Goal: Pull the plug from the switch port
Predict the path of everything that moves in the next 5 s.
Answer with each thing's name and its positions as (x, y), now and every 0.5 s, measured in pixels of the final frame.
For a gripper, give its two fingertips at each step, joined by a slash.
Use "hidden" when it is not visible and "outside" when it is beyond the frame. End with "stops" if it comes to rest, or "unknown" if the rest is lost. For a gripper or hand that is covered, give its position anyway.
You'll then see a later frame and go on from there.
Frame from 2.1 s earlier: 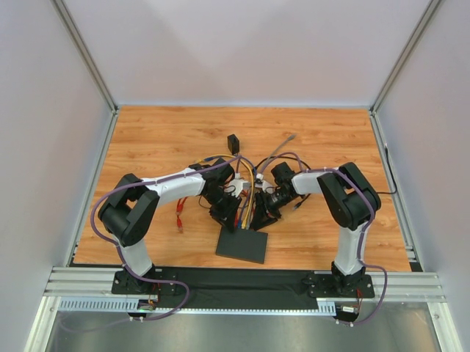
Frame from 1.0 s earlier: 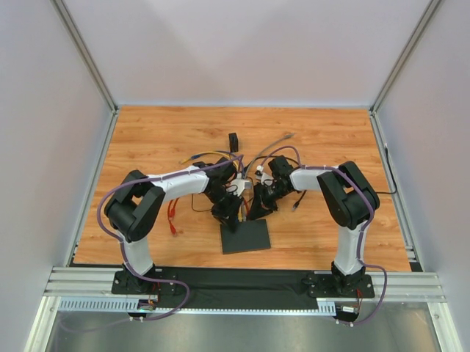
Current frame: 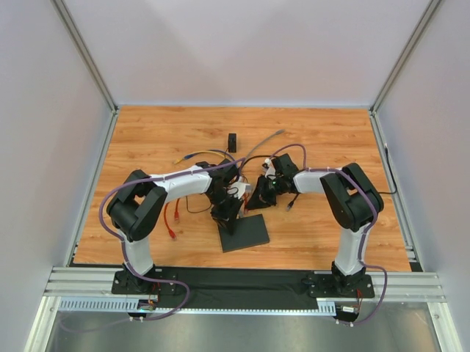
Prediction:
red network cable: (214, 188) (219, 184) (233, 187) stops
robot's left gripper: (230, 233)/(232, 234) (230, 233)/(232, 234) (228, 236)/(230, 237) (226, 229)/(230, 230) (210, 182)/(216, 183) (205, 201)/(210, 201) (207, 203)/(212, 203) (201, 205)/(206, 205) (200, 190)/(202, 190) (209, 186)/(214, 187) (226, 213)/(230, 214)
robot's right gripper: (247, 207)/(248, 208) (256, 192)/(256, 193) (286, 165)/(286, 165) (287, 170)/(287, 170) (266, 184)/(274, 185) (250, 212)/(258, 210) (246, 205)/(256, 203) (247, 205)/(256, 203) (247, 205)/(256, 203) (241, 208)/(250, 208) (243, 216)/(252, 219)

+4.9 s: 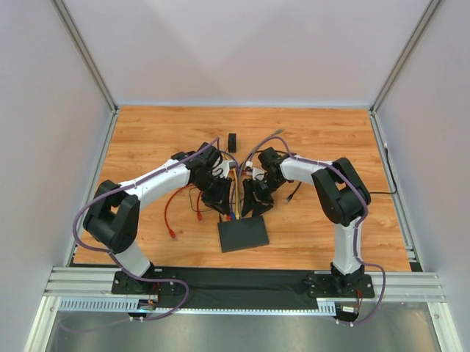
grey network cable: (251, 166) (253, 168) (253, 168) (253, 168) (253, 167) (255, 159) (260, 142) (288, 142) (330, 158) (358, 169) (358, 169)
robot's left gripper: (225, 213)/(229, 213) (228, 220)/(230, 220) (226, 224)/(228, 224) (228, 226)/(229, 226) (227, 227)/(228, 227) (227, 230)/(228, 230) (226, 230)/(227, 230) (227, 226)/(227, 226) (225, 220)/(226, 220) (225, 219)/(226, 219) (220, 215)/(221, 215)
robot's right gripper: (243, 216)/(252, 217) (242, 216)/(247, 218) (242, 218)/(244, 220) (242, 220)/(244, 221) (240, 218)/(241, 219) (240, 207)/(241, 207) (249, 186)/(250, 186) (306, 171)/(306, 172) (347, 209)/(348, 209) (332, 199)/(346, 205) (257, 189)/(270, 189)

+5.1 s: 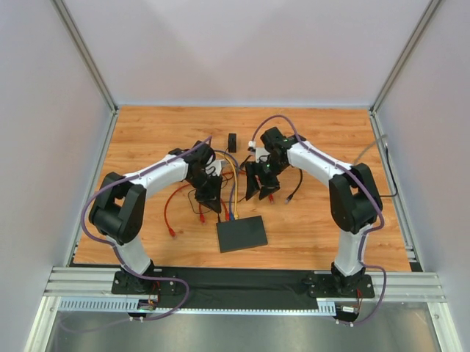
black network switch: (242, 234) (242, 234) (242, 234) (242, 234) (242, 234) (241, 233) (241, 231) (243, 224) (246, 219) (248, 226) (248, 230)
red network cable: (192, 202) (192, 202) (192, 202) (192, 202) (192, 202) (190, 202) (190, 201) (192, 197) (197, 192) (198, 197) (200, 198)
blue network cable: (223, 172) (223, 172) (223, 172) (223, 172) (223, 172) (222, 171) (221, 169) (219, 165) (220, 162) (224, 167) (227, 170)
robot's left gripper: (220, 212)/(221, 212) (221, 218)/(222, 218) (226, 223)/(227, 223) (225, 225)/(227, 225) (225, 225)/(226, 225) (225, 226)/(227, 226) (226, 229)/(228, 229) (227, 231)/(228, 231) (226, 228)/(227, 229) stops
robot's right gripper: (247, 199)/(259, 199) (237, 211)/(243, 212) (237, 215)/(242, 217) (236, 217)/(240, 219) (236, 218)/(237, 219) (235, 218)/(235, 219) (234, 214)/(235, 215) (236, 205)/(237, 206) (244, 206)/(244, 206) (243, 212)/(243, 212) (243, 213)/(244, 214)

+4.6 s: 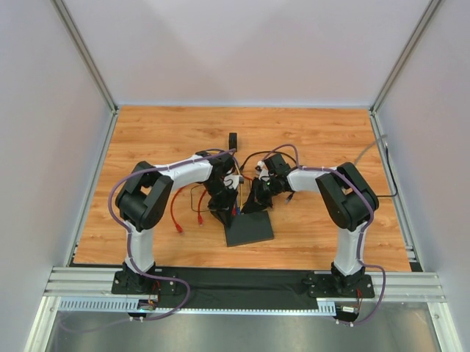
yellow network cable: (222, 167) (224, 169) (224, 169) (224, 169) (225, 163) (244, 145) (313, 155) (315, 169) stops
blue network cable: (225, 169) (227, 170) (228, 171) (228, 171) (228, 171) (233, 171) (236, 169) stops
black network cable: (281, 168) (281, 168) (281, 168) (281, 168) (281, 168) (281, 168) (289, 175) stops
black power adapter: (233, 142) (233, 142) (233, 142) (233, 142) (233, 142) (234, 142) (266, 144) (272, 144) stops
robot's left gripper: (228, 226)/(230, 226) (226, 226)/(228, 226) (225, 227)/(227, 227) (229, 220)/(231, 220) (232, 224)/(234, 224) (227, 223)/(230, 223) (228, 224)/(230, 224) (229, 218)/(232, 218) (230, 211)/(232, 212) (228, 216)/(231, 216) (229, 219)/(232, 219)
robot's right gripper: (242, 212)/(243, 212) (243, 214)/(245, 214) (240, 212)/(244, 213) (242, 214)/(243, 214) (246, 198)/(247, 199) (275, 163)/(276, 163) (363, 169)/(364, 169) (345, 193)/(361, 200) (260, 176)/(275, 177) (237, 206)/(242, 208) (239, 213)/(243, 215)

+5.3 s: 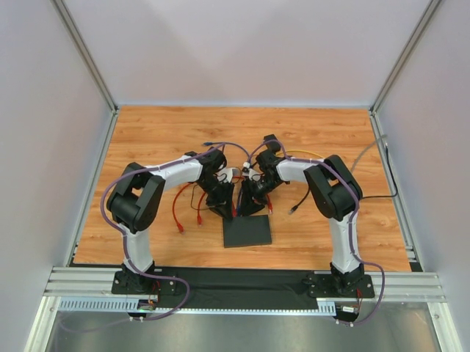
blue network cable: (236, 167) (236, 166) (236, 164) (236, 163) (236, 163) (237, 166) (239, 168) (238, 167) (237, 166) (240, 164) (242, 159)
robot's right gripper: (239, 215)/(242, 216) (239, 215)/(239, 215) (244, 209)/(244, 209) (240, 208)/(240, 208) (246, 204)/(249, 205) (249, 214)/(253, 215) (241, 213)/(246, 215) (239, 216)/(242, 218) (238, 216)/(238, 216) (242, 210)/(242, 210) (241, 204)/(241, 204)

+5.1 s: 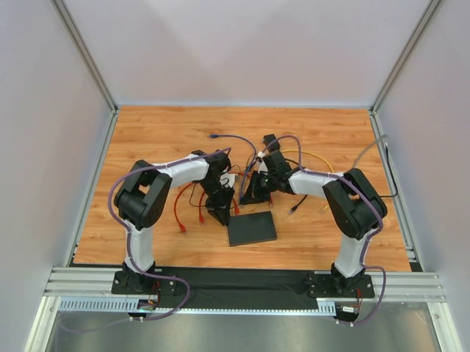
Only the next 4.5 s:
blue network cable: (242, 158) (257, 147) (312, 140) (367, 161) (378, 176) (380, 180) stops
black network cable: (289, 175) (289, 176) (297, 179) (307, 183) stops
black power adapter: (272, 144) (275, 139) (281, 135) stops
robot's left gripper: (225, 224)/(227, 224) (223, 203)/(226, 203) (223, 199)/(226, 200) (223, 203)/(226, 203) (222, 204)/(226, 205) (224, 206)/(226, 206) (225, 216)/(227, 216) stops
robot's right gripper: (242, 202)/(242, 202) (257, 173)/(257, 173) (324, 152)/(324, 152) (341, 190)/(341, 190) (325, 199)/(340, 207) (258, 179)/(272, 179) (239, 206)/(245, 207) (238, 210)/(242, 211) (237, 213)/(241, 214) (236, 214)/(239, 215)

